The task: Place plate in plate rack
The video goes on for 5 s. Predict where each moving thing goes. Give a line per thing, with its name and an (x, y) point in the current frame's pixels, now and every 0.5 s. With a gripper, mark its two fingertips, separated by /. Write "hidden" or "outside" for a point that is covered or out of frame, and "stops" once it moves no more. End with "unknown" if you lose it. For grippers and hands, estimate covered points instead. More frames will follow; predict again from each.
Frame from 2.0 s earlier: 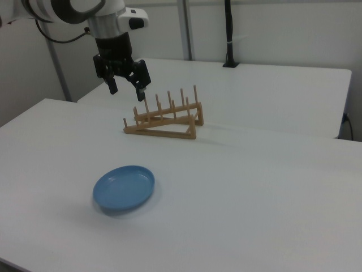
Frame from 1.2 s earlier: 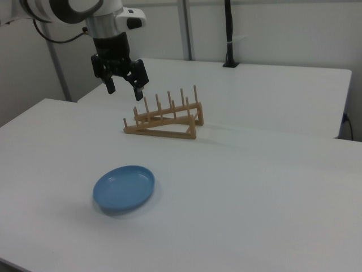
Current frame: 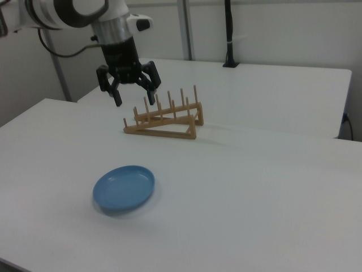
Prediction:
blue plate: (124, 188) (124, 188) (124, 188) (124, 187) (124, 186) (130, 168) (137, 148) (144, 122) (154, 93) (165, 75) (169, 68)
gripper: (153, 103)/(122, 105) (158, 139)/(128, 140) (161, 166)/(136, 166) (162, 187)/(139, 185) (158, 191)/(148, 190) (157, 187)/(152, 186) (159, 149)/(158, 149) (163, 120)/(162, 120) (166, 87)/(165, 87) (166, 78)/(166, 78) (168, 71)/(168, 70)

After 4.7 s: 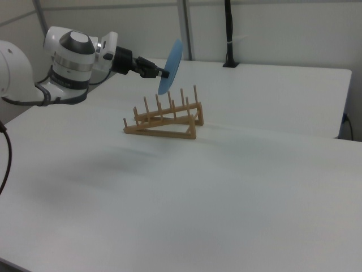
blue plate: (170, 67) (169, 70) (167, 73) (167, 75) (171, 74) (170, 80) (169, 86) (170, 89) (171, 92) (172, 94) (172, 95)
gripper: (169, 75)/(168, 74) (167, 73)/(166, 72) (165, 83)/(165, 82) (165, 85)/(165, 85) (168, 85)/(168, 85) (166, 90)/(166, 89) (167, 96)/(167, 95) (168, 100)/(166, 93) (157, 92)/(157, 78) (139, 88)/(137, 76) (120, 97)/(111, 89)

